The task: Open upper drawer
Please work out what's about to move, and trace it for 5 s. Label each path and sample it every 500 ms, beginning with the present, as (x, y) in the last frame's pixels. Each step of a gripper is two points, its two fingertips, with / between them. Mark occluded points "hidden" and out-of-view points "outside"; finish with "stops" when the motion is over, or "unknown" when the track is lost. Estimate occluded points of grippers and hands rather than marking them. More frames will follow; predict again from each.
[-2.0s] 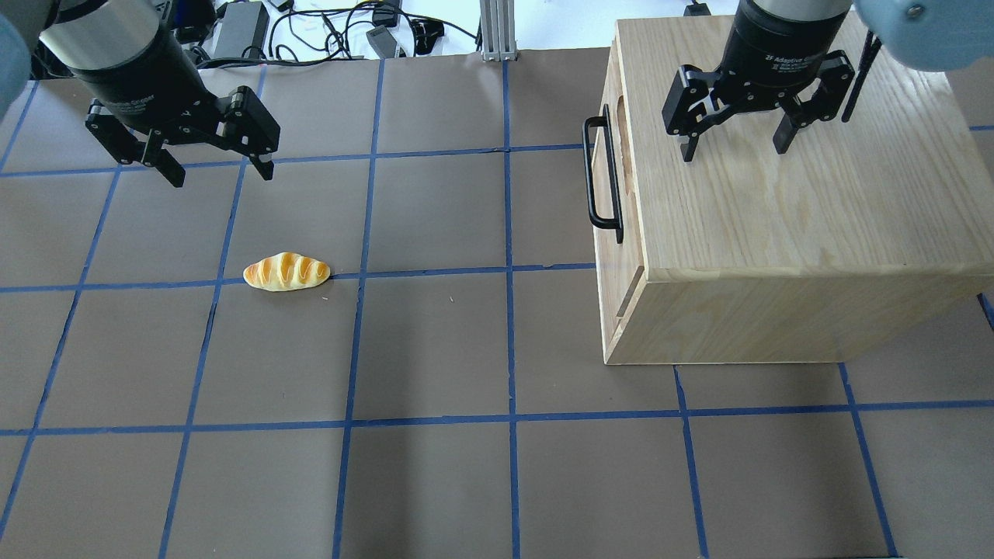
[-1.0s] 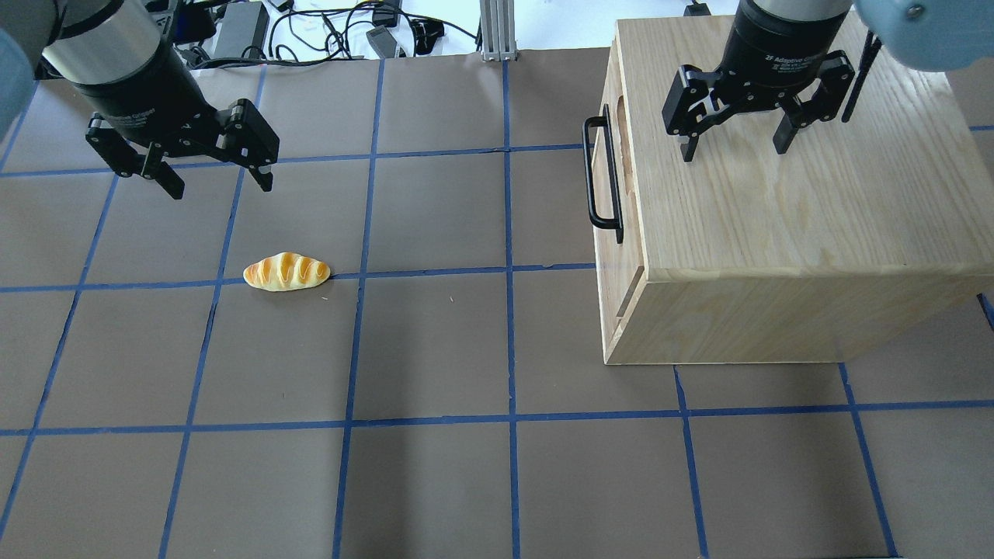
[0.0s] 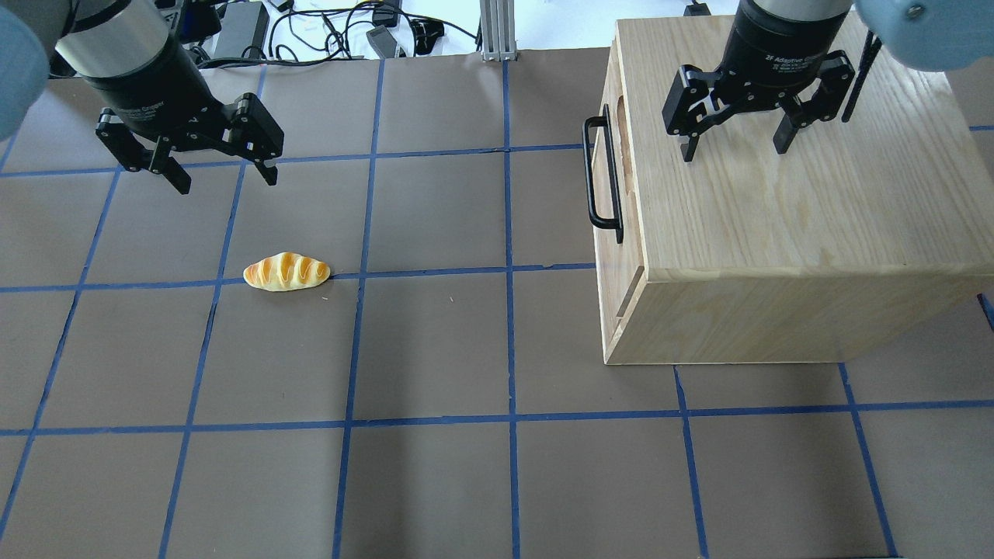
robot's left gripper: (189, 186)/(270, 179) (216, 165)/(294, 156) (304, 153)/(378, 139) (398, 145)/(468, 125) (474, 164)/(541, 144) (511, 181)/(578, 165) (526, 191)/(593, 178) (530, 196)/(596, 182) (530, 198)/(596, 185) (524, 190)/(590, 179) (515, 186)/(580, 176)

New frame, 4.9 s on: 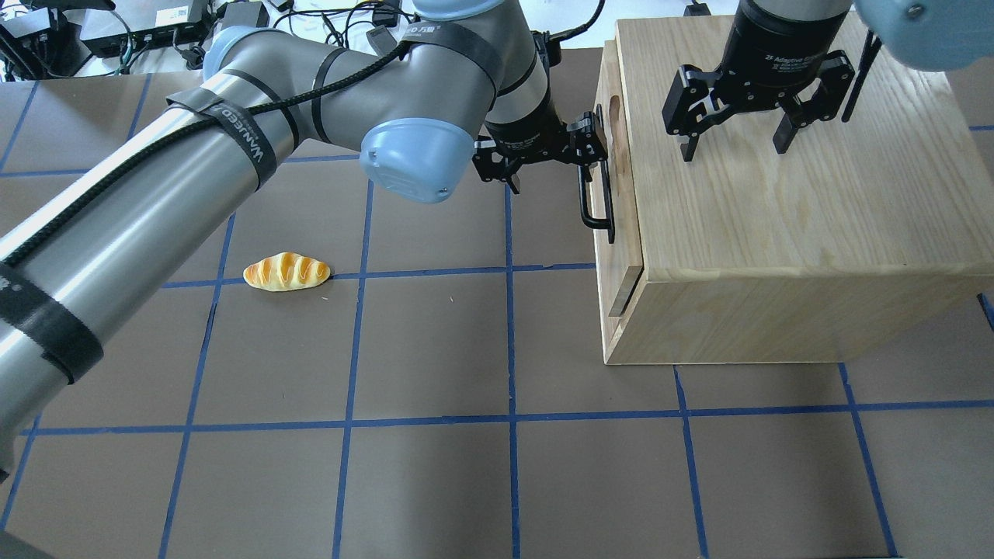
wooden drawer with black handle: (755, 174) (742, 174) (730, 174) (714, 176) (696, 176) (678, 177) (660, 177) (643, 177) (632, 177) stops
robot's left gripper: (516, 187)/(582, 177) (507, 180)/(573, 171) (493, 174)/(559, 165) (480, 170)/(544, 162) (459, 169)/(524, 162) (442, 163)/(506, 156) (426, 161)/(490, 155) (407, 158)/(471, 152) (386, 153)/(449, 149) (390, 152)/(454, 147) (402, 160)/(466, 153)

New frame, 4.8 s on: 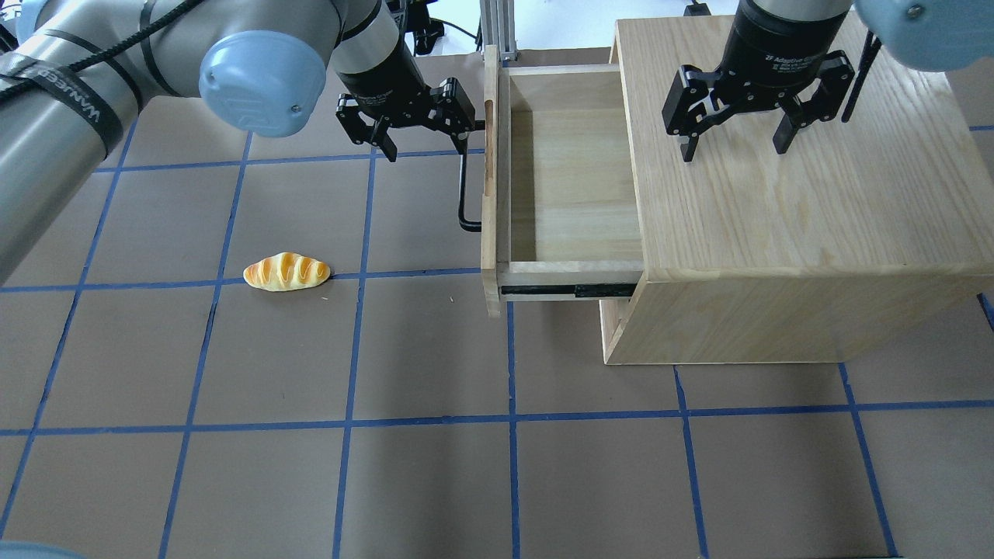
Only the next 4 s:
wooden drawer with black handle: (632, 177) (632, 177) (631, 177) (616, 177) stops
robot's left gripper: (398, 156)/(462, 150) (405, 164)/(468, 157) (404, 166)/(467, 161) (387, 161)/(450, 158) (380, 159)/(444, 156) (361, 156)/(429, 152) (278, 144)/(352, 136) (207, 150)/(285, 139) (173, 166)/(255, 159)

